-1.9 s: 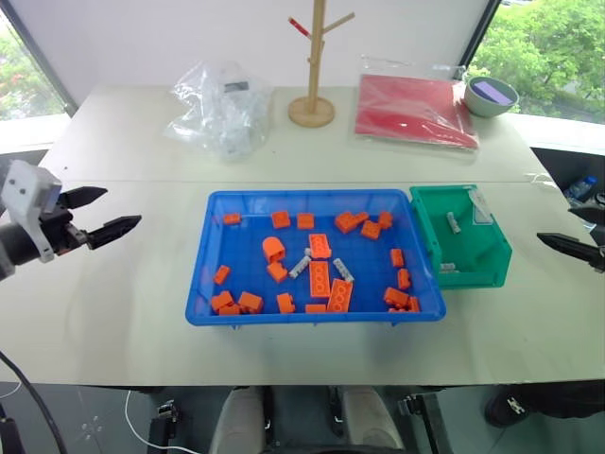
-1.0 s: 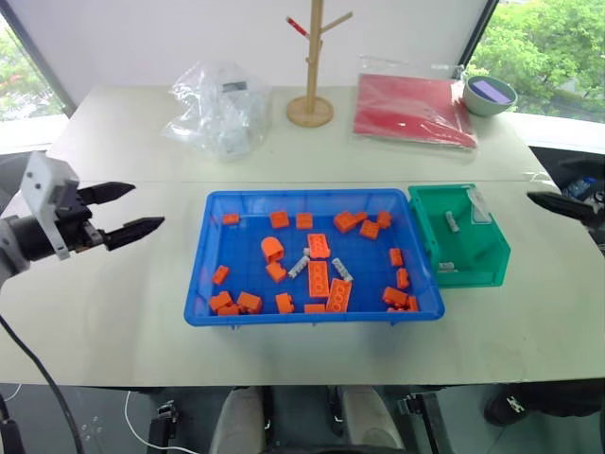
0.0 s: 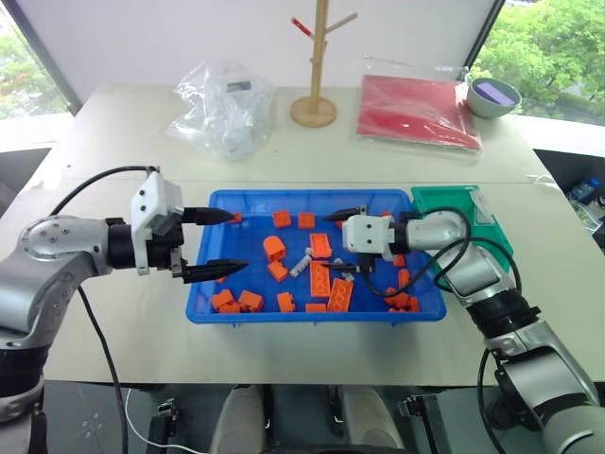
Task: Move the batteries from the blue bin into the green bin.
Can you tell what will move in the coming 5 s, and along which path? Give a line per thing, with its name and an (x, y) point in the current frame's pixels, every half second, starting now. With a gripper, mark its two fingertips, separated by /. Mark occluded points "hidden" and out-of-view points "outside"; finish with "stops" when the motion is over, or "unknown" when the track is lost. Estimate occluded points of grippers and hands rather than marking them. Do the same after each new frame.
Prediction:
grey battery: (300, 267) (300, 267) (300, 267) (300, 267) (299, 267) (383, 194) (432, 215) (441, 252) hidden hidden hidden
left gripper: (236, 217)/(250, 263) (235, 219)/(249, 266) (239, 221)/(253, 268) (239, 215)/(254, 262) (239, 210)/(254, 257) (230, 215)/(247, 259) (228, 217)/(245, 258) (229, 218)/(246, 259) (227, 218)/(245, 259) (222, 217)/(240, 259) (223, 209)/(242, 250)
right gripper: (322, 219)/(320, 265) (294, 222)/(301, 273) (282, 244)/(295, 288) (284, 256)/(294, 282) (285, 267)/(291, 276) (376, 190)/(373, 200) (441, 175)/(421, 194) (394, 201)/(376, 234) (336, 225)/(327, 262) (342, 228)/(324, 260) (328, 215)/(321, 249)

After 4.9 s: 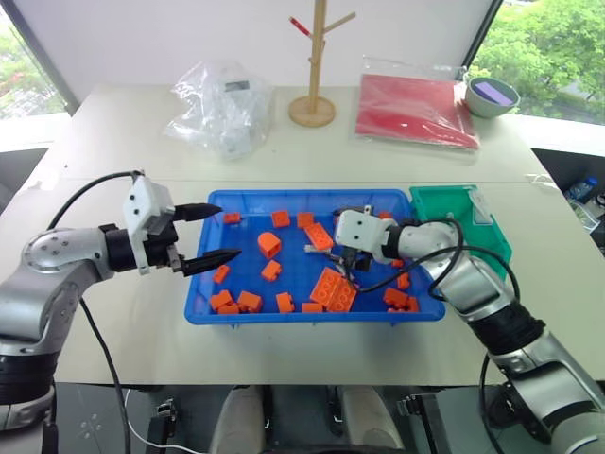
grey battery: (318, 249) (318, 249) (318, 249) (318, 249) (316, 250) (344, 218) (418, 226) (462, 257) hidden hidden (465, 260)
grey battery: (343, 270) (343, 270) (343, 270) (343, 270) (343, 270) (343, 270) (343, 270) (343, 270) (343, 270) (347, 267) (387, 215)
left gripper: (223, 209)/(242, 251) (223, 208)/(242, 249) (223, 209)/(242, 250) (224, 207)/(243, 249) (223, 210)/(242, 251) (226, 212)/(244, 253) (236, 212)/(251, 256) (246, 215)/(258, 262) stops
right gripper: (332, 214)/(323, 253) (315, 218)/(311, 233) (324, 220)/(310, 243) (328, 236)/(308, 263) (321, 244)/(311, 259) (349, 215)/(342, 225) (432, 208)/(415, 220) (423, 205)/(405, 232) (374, 230)/(354, 258) (353, 250)/(338, 268) (393, 208)/(385, 217)

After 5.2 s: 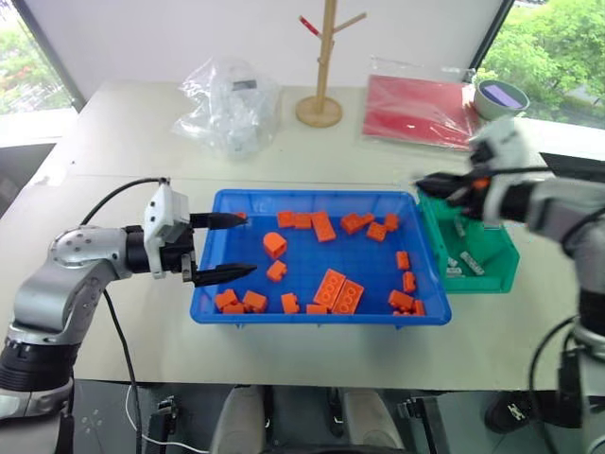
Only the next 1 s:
grey battery: (413, 182) (457, 242) (451, 239)
left gripper: (247, 220)/(257, 267) (251, 210)/(262, 255) (221, 196)/(233, 240)
right gripper: (423, 177)/(414, 184) (478, 205)/(456, 223) (546, 213)/(529, 237)

